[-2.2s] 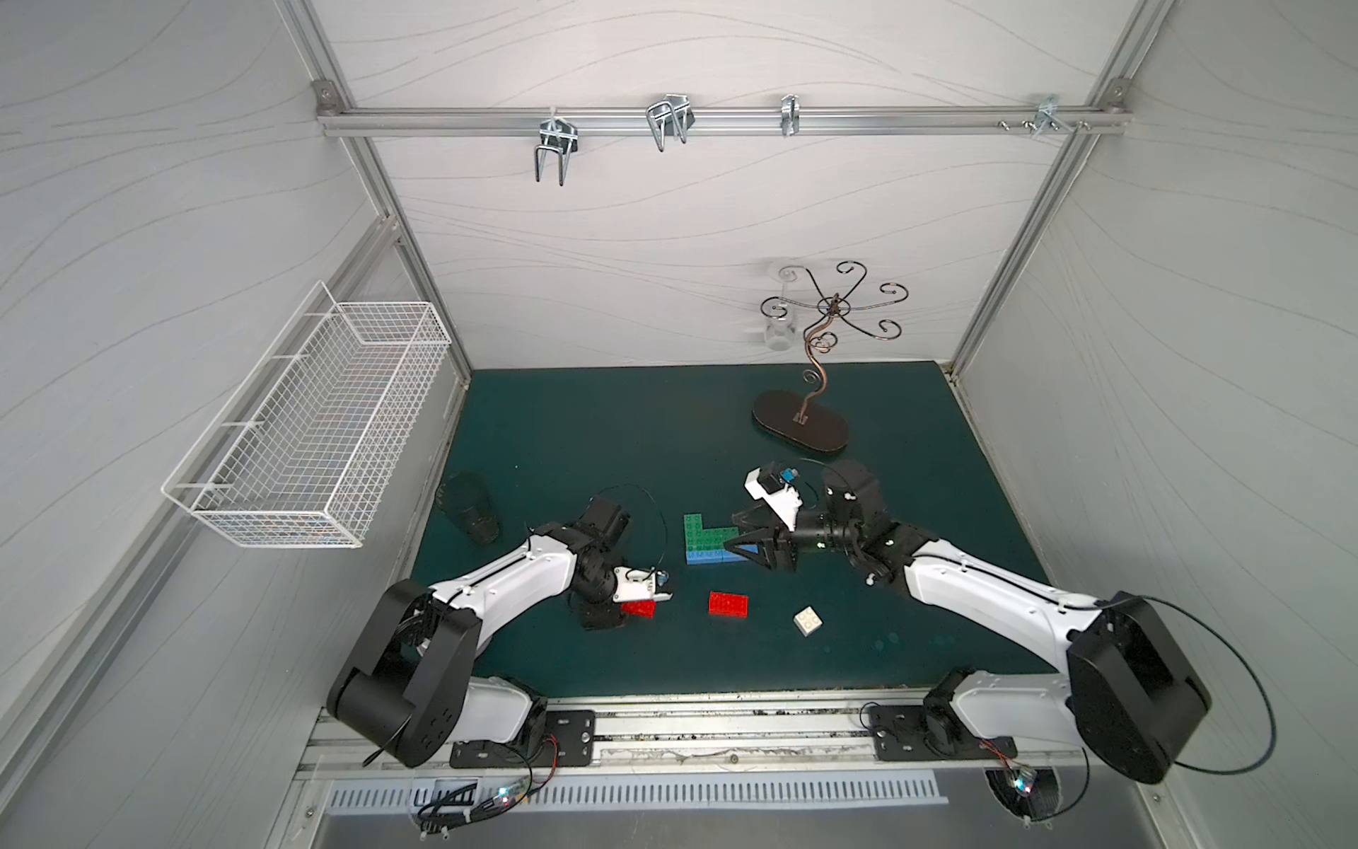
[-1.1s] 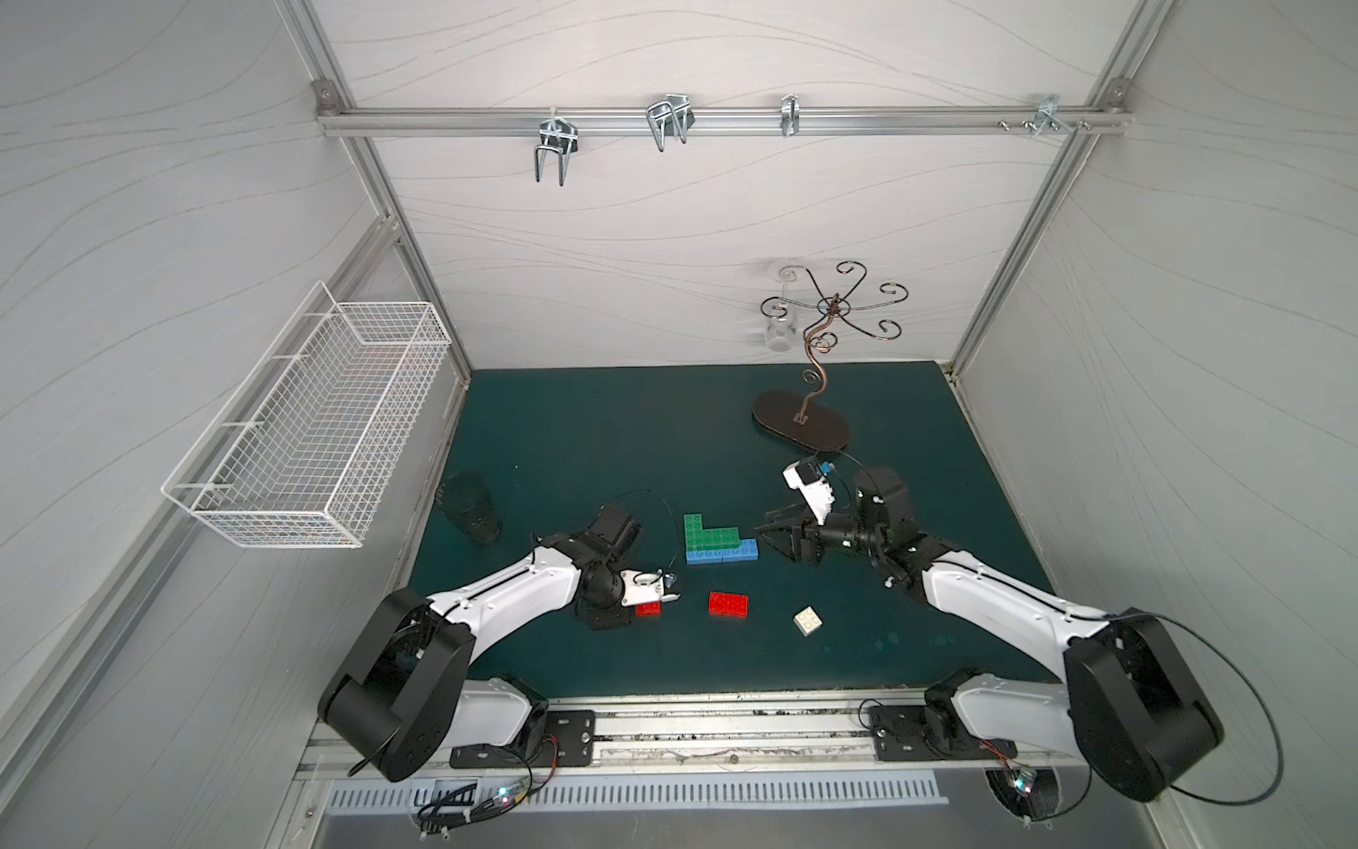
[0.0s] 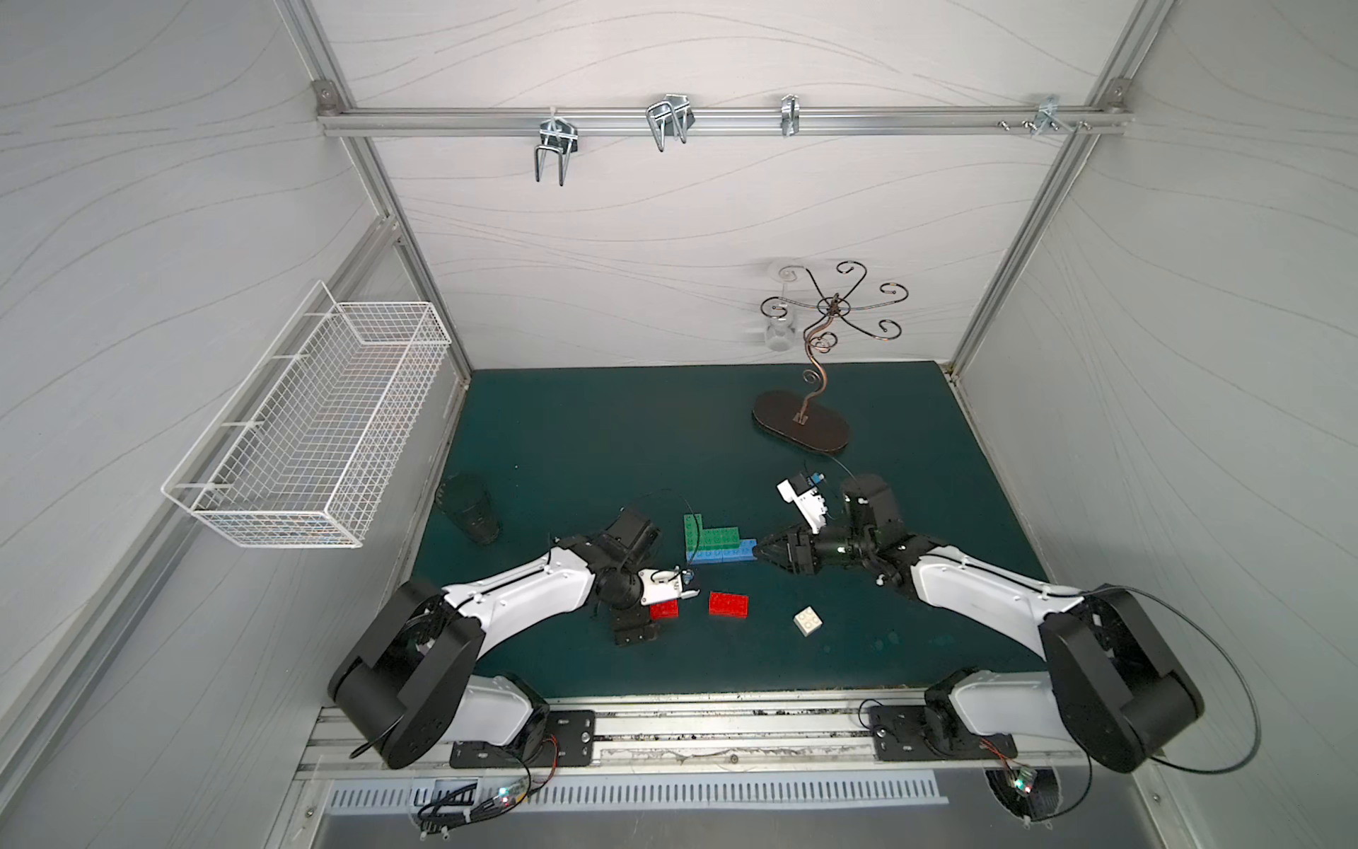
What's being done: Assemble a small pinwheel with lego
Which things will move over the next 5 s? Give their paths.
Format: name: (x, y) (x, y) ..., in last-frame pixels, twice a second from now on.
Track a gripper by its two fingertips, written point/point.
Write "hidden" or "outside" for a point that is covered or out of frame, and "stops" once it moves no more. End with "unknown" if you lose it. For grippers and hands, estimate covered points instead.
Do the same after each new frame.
red lego brick: (660, 609) (658, 607) (660, 607) (660, 605) (667, 592) (684, 566) stops
robot's left gripper: (650, 582)/(652, 635) (642, 584)/(644, 628) (646, 594)/(647, 625) (643, 597)/(644, 621) (651, 583)/(653, 600) (673, 553)/(675, 569) stops
robot's right gripper: (755, 549)/(766, 540) (755, 547)/(765, 539) (755, 547)/(765, 539) (755, 548)/(765, 539) (755, 558)/(765, 545) (726, 569)/(732, 544) (707, 600)/(710, 572) (698, 585)/(703, 557) (700, 574)/(707, 547) stops

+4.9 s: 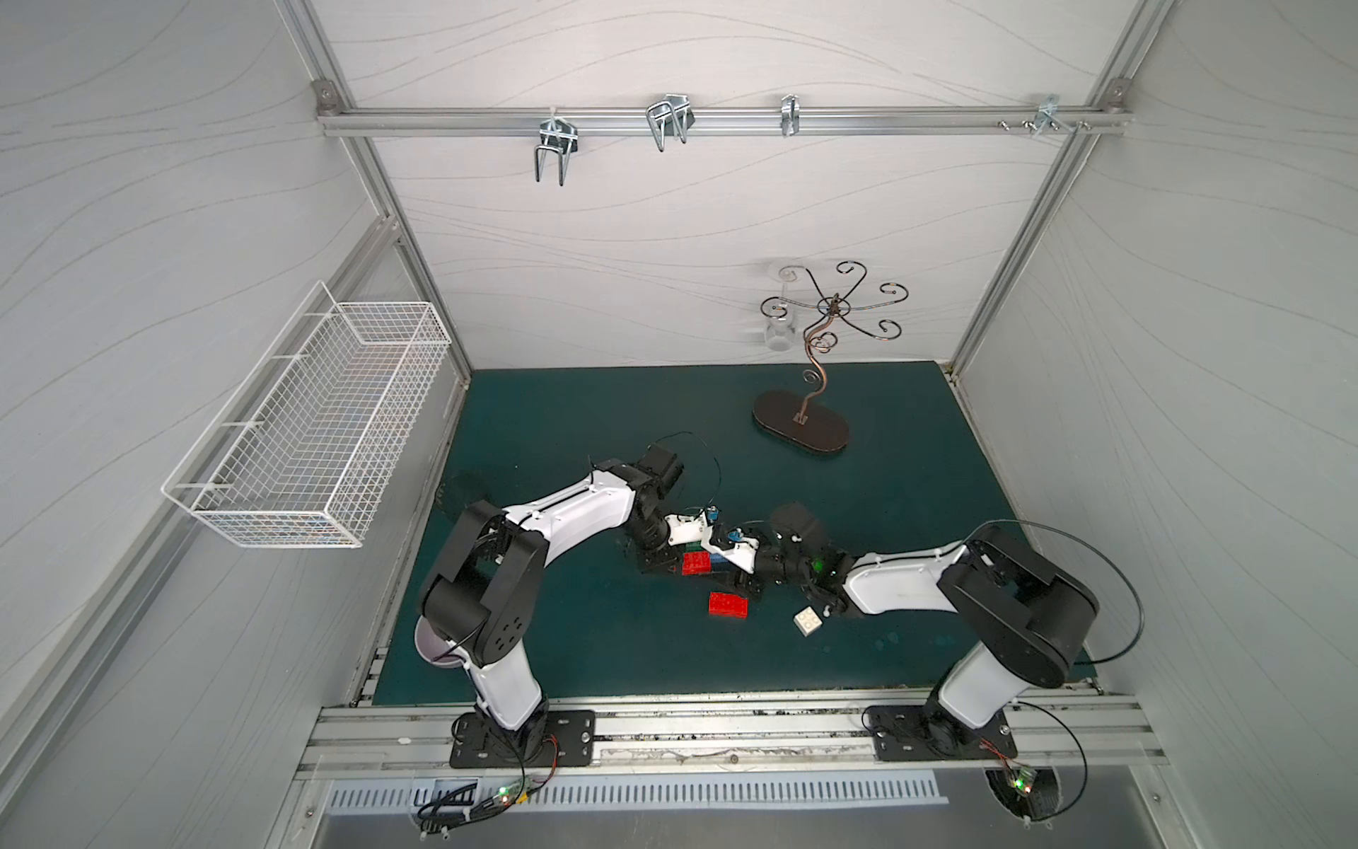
robot's left gripper: (676, 558)/(678, 573) (678, 555)/(679, 571) (677, 555)/(678, 570) (676, 552)/(677, 567) (675, 553)/(678, 568) (676, 555)/(680, 569) (674, 557)/(680, 571) (669, 527)/(693, 568) (656, 489)/(696, 507) (639, 554)/(678, 545) (642, 563)/(680, 549)
robot's right gripper: (702, 571)/(709, 544) (704, 583)/(710, 556) (697, 580)/(703, 553) (698, 578)/(703, 552) (700, 573)/(704, 548) (697, 569)/(700, 547) (697, 568)/(699, 548) (697, 565)/(701, 537) (726, 549)/(738, 520) (731, 624)/(743, 596) (731, 616)/(743, 590)

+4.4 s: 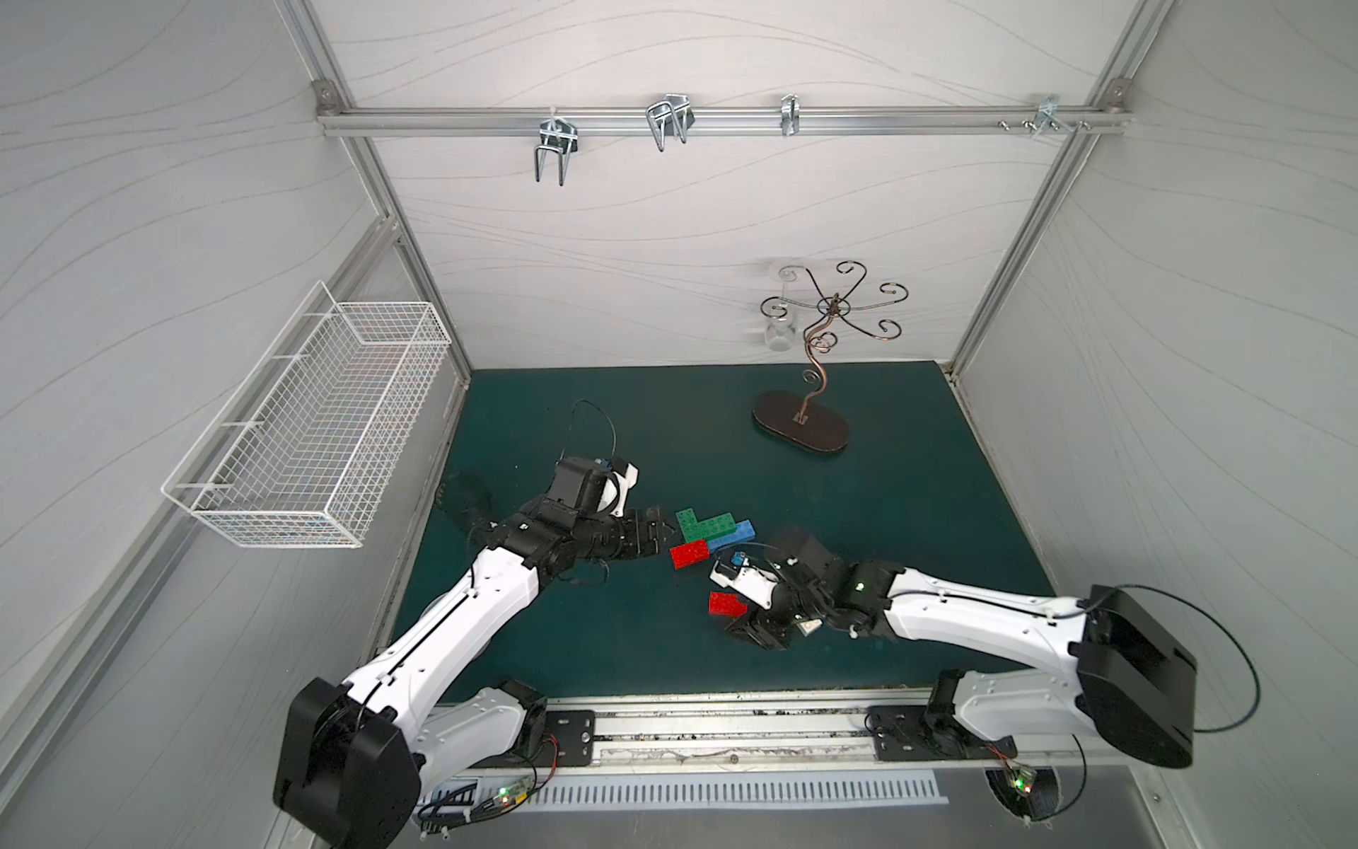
red lego brick: (728, 605) (727, 606) (726, 607) (726, 606) (726, 605) (726, 605) (722, 568) (732, 553) (727, 548) stops
robot's left gripper: (639, 539)/(679, 534) (641, 563)/(680, 549) (643, 562)/(680, 547) (643, 567)/(679, 549) (646, 569)/(682, 550) (647, 569)/(682, 550) (654, 561)/(693, 542) (666, 550)/(705, 534) stops
robot's right gripper: (730, 625)/(741, 596) (732, 610)/(745, 584) (732, 627)/(743, 603) (735, 618)/(744, 601) (733, 620)/(744, 600) (738, 619)/(745, 604) (731, 578)/(742, 567) (740, 569)/(753, 560) (730, 562)/(743, 553) stops

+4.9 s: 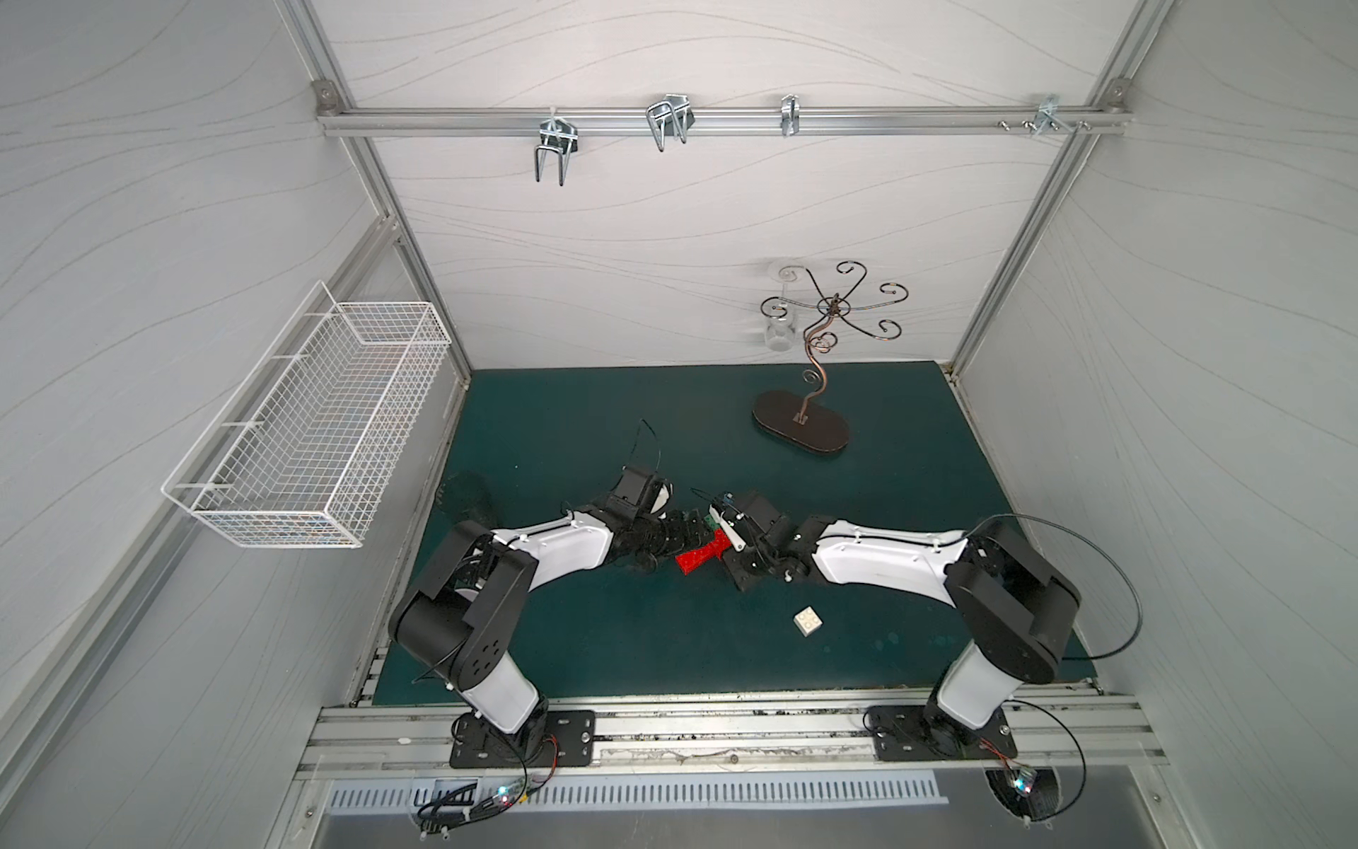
small white lego brick: (806, 620) (806, 620) (806, 620) (806, 620) (806, 620) hidden hidden hidden (722, 519) (706, 530) (705, 529)
robot's left gripper: (672, 548)/(711, 535) (677, 541)/(714, 531) (687, 539)/(716, 532) (688, 533)/(721, 526) (655, 543)/(696, 528) (650, 531)/(692, 515) (653, 542)/(694, 526) (652, 547)/(692, 530) (640, 541)/(671, 514) stops
robot's right gripper: (725, 562)/(737, 554) (724, 562)/(736, 554) (726, 559)/(738, 551) (728, 555)/(740, 548) (731, 552)/(757, 538) (799, 623)/(830, 615) (800, 623)/(823, 616) (795, 608)/(810, 603) (709, 515)/(722, 508) (697, 532)/(708, 523) (697, 528)/(708, 519)

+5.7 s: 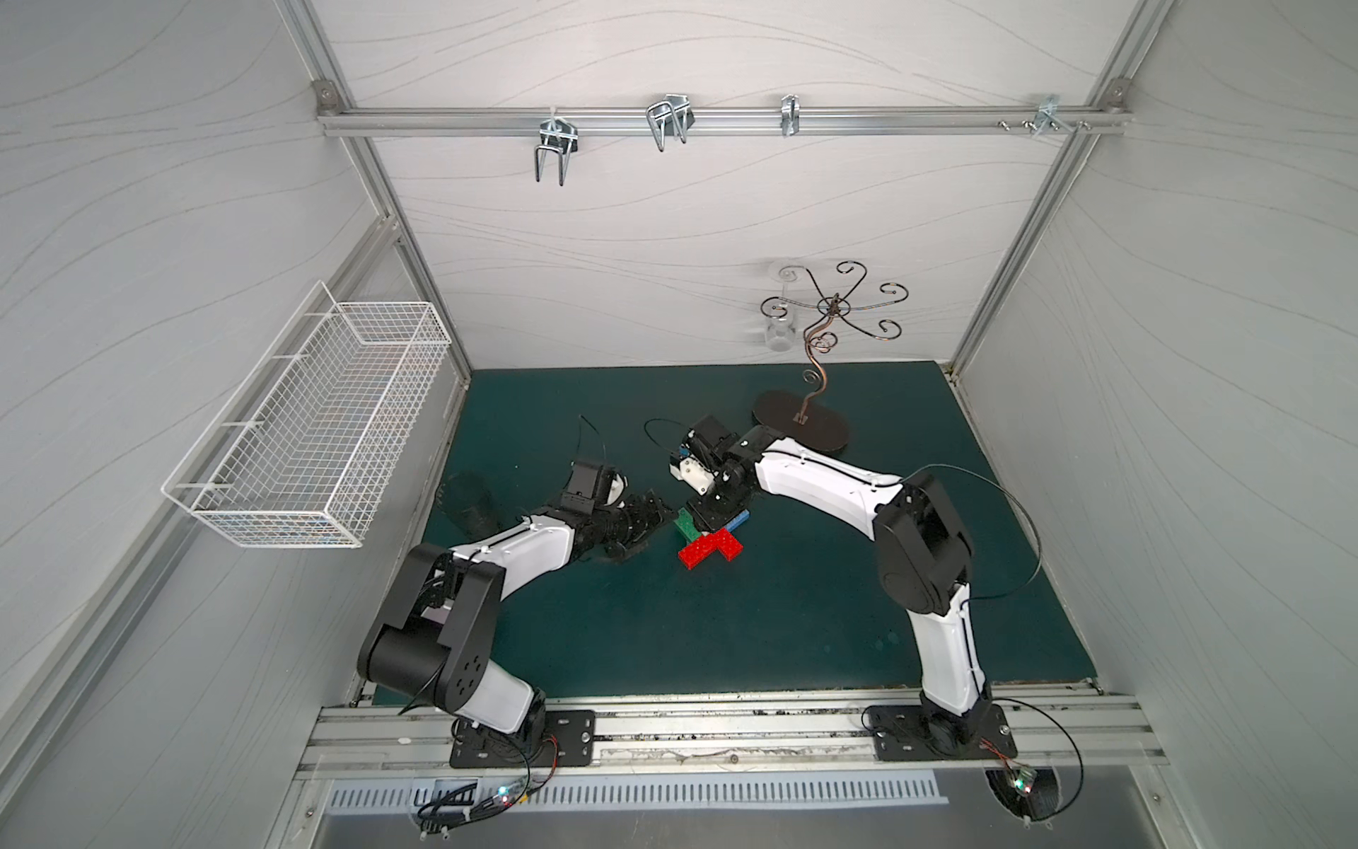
robot's left gripper: (646, 539)/(676, 514) (646, 540)/(676, 515) (646, 540)/(677, 515) (648, 540)/(678, 516) (647, 541)/(677, 516) (645, 544)/(676, 519) (646, 540)/(677, 515) (658, 533)/(690, 511) (671, 532)/(697, 514) stops

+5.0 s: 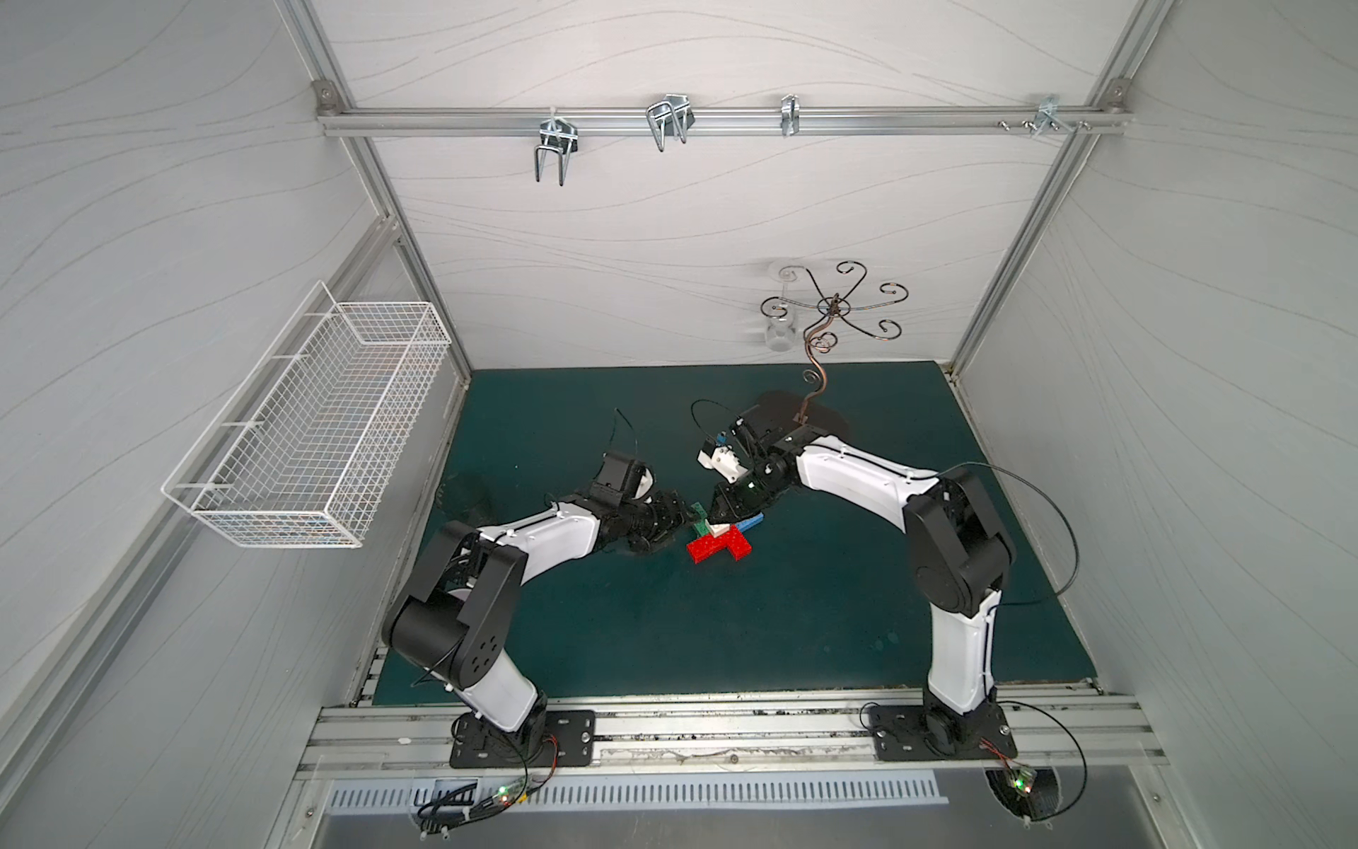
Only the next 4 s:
red lego brick: (734, 541) (734, 541) (734, 541) (734, 541) (729, 545) (702, 562) stops
green and blue lego assembly: (724, 520) (724, 520) (724, 520) (724, 520) (725, 528) (730, 565) stops
robot's left gripper: (674, 535)/(699, 517) (674, 536)/(700, 519) (668, 531)/(697, 512) (642, 524)/(680, 502) (638, 534)/(677, 512) (637, 536)/(675, 514) (536, 455)/(589, 450) (514, 501)/(563, 492) (522, 490)/(571, 485)
robot's right gripper: (711, 519)/(716, 516) (712, 524)/(717, 522) (703, 511)/(712, 507) (728, 474)/(746, 471) (736, 504)/(751, 503) (743, 569)/(758, 568) (821, 455)/(863, 444) (856, 500)/(900, 500) (850, 479)/(895, 475)

